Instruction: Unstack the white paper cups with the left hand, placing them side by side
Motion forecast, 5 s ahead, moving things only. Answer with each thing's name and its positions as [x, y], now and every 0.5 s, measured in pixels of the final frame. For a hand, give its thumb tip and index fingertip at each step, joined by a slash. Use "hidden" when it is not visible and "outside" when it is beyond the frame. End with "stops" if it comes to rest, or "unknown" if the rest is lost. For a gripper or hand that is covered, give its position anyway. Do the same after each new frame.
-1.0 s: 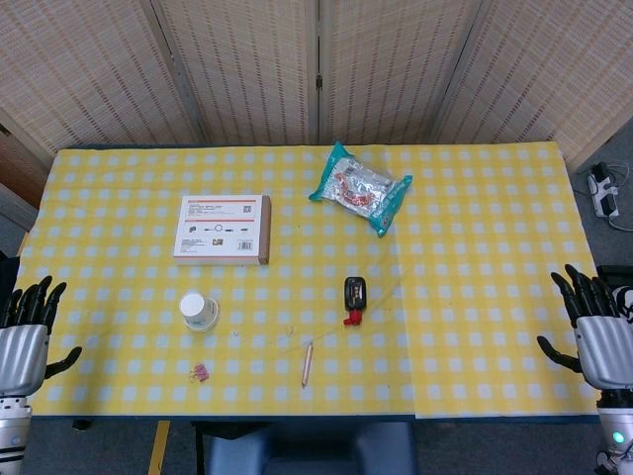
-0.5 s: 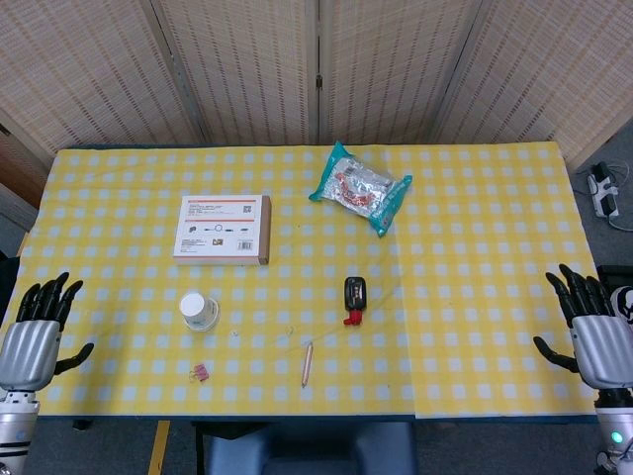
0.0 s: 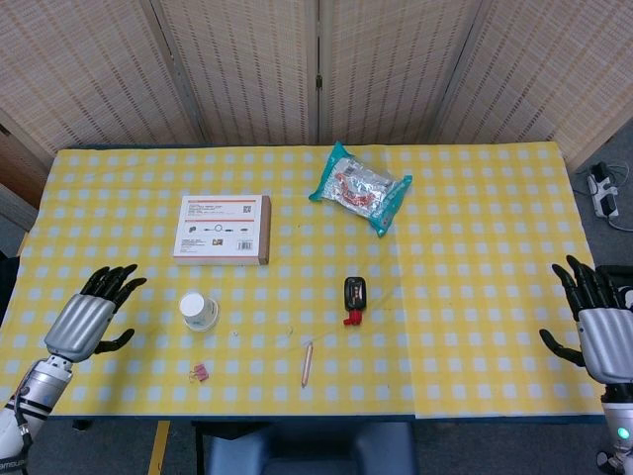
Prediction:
white paper cup: [199, 311] [199, 311] [199, 311] [199, 311] [200, 311] [200, 309] [193, 298] [156, 297] [158, 308] [163, 312] [164, 312]
left robot hand: [132, 332]/[144, 280] [165, 327]/[189, 277] [177, 324]/[199, 283] [184, 321]/[203, 288] [188, 319]/[204, 292] [188, 316]/[204, 291] [179, 310]/[195, 282] [144, 310]/[158, 280] [147, 319]/[160, 291] [153, 322]/[165, 294] [145, 317]/[157, 272]

